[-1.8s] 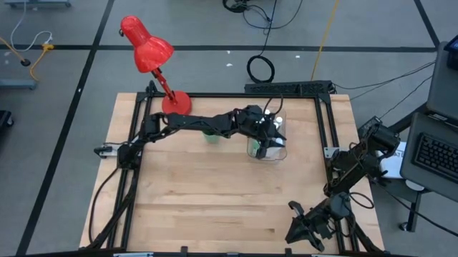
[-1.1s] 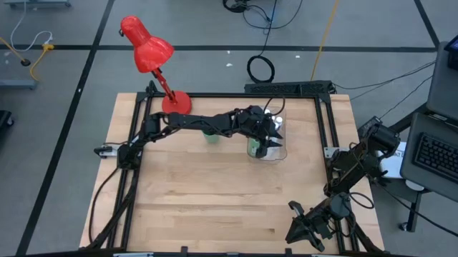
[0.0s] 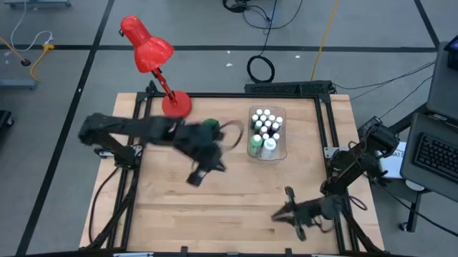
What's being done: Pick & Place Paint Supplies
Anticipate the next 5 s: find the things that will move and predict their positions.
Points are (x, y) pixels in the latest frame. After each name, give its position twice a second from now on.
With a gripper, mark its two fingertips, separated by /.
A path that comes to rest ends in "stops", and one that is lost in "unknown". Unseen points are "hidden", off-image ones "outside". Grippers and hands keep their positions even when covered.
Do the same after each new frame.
robot's left gripper: (231, 166)/(229, 169) (190, 147)/(190, 147) (175, 135)/(175, 135) (185, 137)/(185, 137) (188, 139)/(188, 139) (187, 145)/(187, 145) (188, 144)/(188, 144) (188, 138)/(188, 138) stops
robot's right gripper: (274, 223)/(273, 221) (248, 182)/(248, 182) (273, 157)/(273, 157) (276, 152)/(276, 152) (277, 150)/(277, 150) (278, 144)/(278, 144) stops

